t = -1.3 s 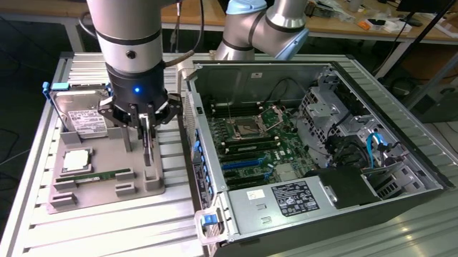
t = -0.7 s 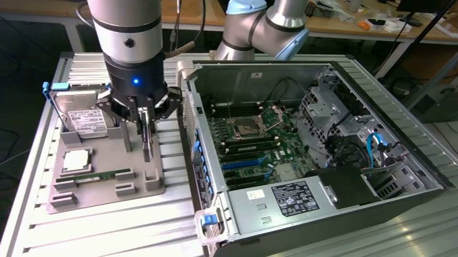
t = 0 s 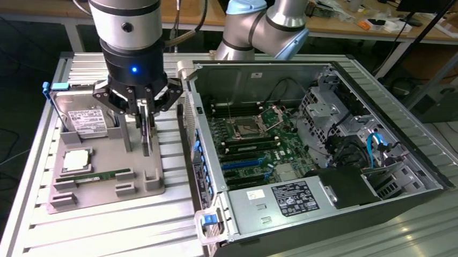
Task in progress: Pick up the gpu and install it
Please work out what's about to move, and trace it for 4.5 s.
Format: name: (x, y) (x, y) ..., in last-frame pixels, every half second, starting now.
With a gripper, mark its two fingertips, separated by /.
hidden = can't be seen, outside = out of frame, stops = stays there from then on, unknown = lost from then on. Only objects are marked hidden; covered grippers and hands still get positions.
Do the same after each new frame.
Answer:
graphics card: (146, 129) (145, 124) (144, 119) (144, 114) (143, 106) (142, 99) (142, 93) (142, 91) stops
gripper: (150, 122)/(141, 123) (150, 118)/(140, 119) (150, 114)/(140, 114) (149, 108)/(139, 109) (148, 100)/(138, 100) (148, 93)/(137, 94) (147, 88)/(136, 88) stops

